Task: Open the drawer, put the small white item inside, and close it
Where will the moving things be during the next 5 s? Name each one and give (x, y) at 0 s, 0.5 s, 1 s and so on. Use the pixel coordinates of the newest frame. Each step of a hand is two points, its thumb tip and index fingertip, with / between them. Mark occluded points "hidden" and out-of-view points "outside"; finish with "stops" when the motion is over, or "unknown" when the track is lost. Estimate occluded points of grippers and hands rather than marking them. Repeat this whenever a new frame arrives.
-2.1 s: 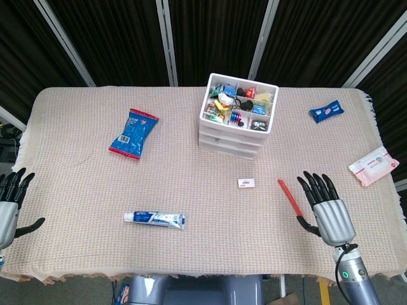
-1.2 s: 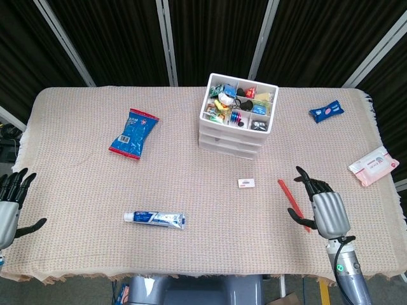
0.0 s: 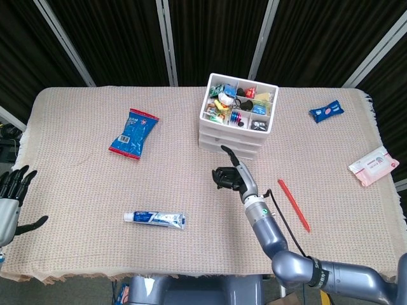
clear plastic drawer: (233, 128) (233, 128) (233, 128) (232, 127) (229, 127) (226, 133) (225, 138) (225, 139) (225, 139) (224, 141) (222, 147)
white drawer cabinet with top tray: (237, 116) (237, 116) (237, 116) (236, 116) (233, 116) (230, 119) stops
right robot hand: (213, 171)/(221, 146) (210, 162)/(220, 140) (211, 152)/(221, 135) (212, 148)/(219, 134) (211, 147)/(215, 135) (209, 154)/(211, 141) (212, 165)/(213, 152) (224, 167)/(225, 150) (239, 165)/(241, 145) (246, 164)/(247, 149) (247, 167)/(245, 160)

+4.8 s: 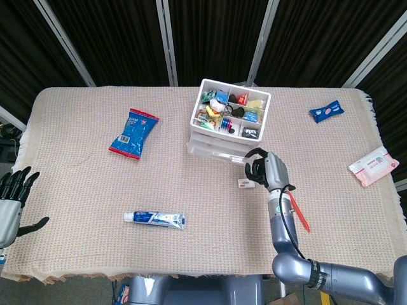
clear plastic drawer: (223, 144) (221, 152) (220, 158) stops
right robot hand: (247, 163)/(245, 156) (247, 172)/(245, 165) (246, 182)/(247, 166) (252, 188)/(261, 159) (261, 196)/(277, 165) (259, 210)/(274, 179) (252, 207)/(261, 184) (243, 204)/(253, 183) (240, 199)/(252, 178) (241, 195)/(252, 177) (242, 193)/(252, 177)

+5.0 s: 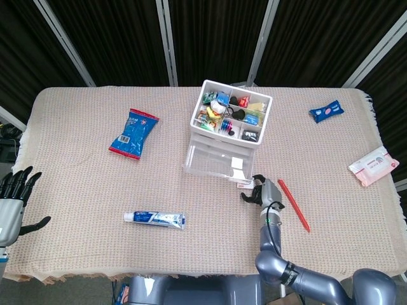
small white box: (245, 184) (244, 186) (243, 185) (264, 179) (296, 164) (296, 157) (254, 163) (240, 155) (238, 164) (240, 172) (240, 172)
right robot hand: (242, 193)/(252, 177) (242, 192)/(252, 182) (241, 190)/(251, 179) (262, 185)/(270, 176) (293, 170)/(302, 162) (293, 164)/(302, 154) (253, 171)/(260, 158) (239, 162)/(246, 150) (237, 160)/(245, 140) (248, 171)/(252, 147) (274, 204)/(269, 172)

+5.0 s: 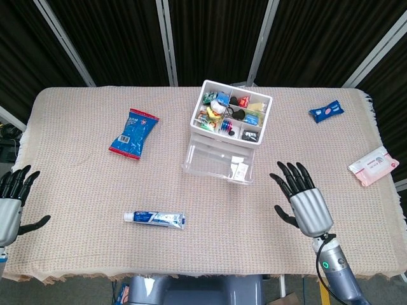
small white box: (240, 172) (240, 172) (240, 172) (241, 172) (241, 171) (244, 164) (242, 160) (242, 159) (241, 161) (239, 156) hidden
clear plastic drawer: (219, 161) (219, 161) (219, 161) (219, 161) (220, 160) (221, 156) (220, 151) (220, 149) (219, 151) (220, 145) (224, 135)
right robot hand: (275, 206)/(270, 174) (268, 214)/(249, 192) (251, 209)/(233, 192) (242, 206)/(224, 190) (238, 203)/(221, 188) (239, 195)/(223, 180) (237, 190)/(220, 174) (236, 188)/(220, 173) (228, 189)/(212, 173) (226, 182)/(211, 166) (236, 173)/(222, 157)

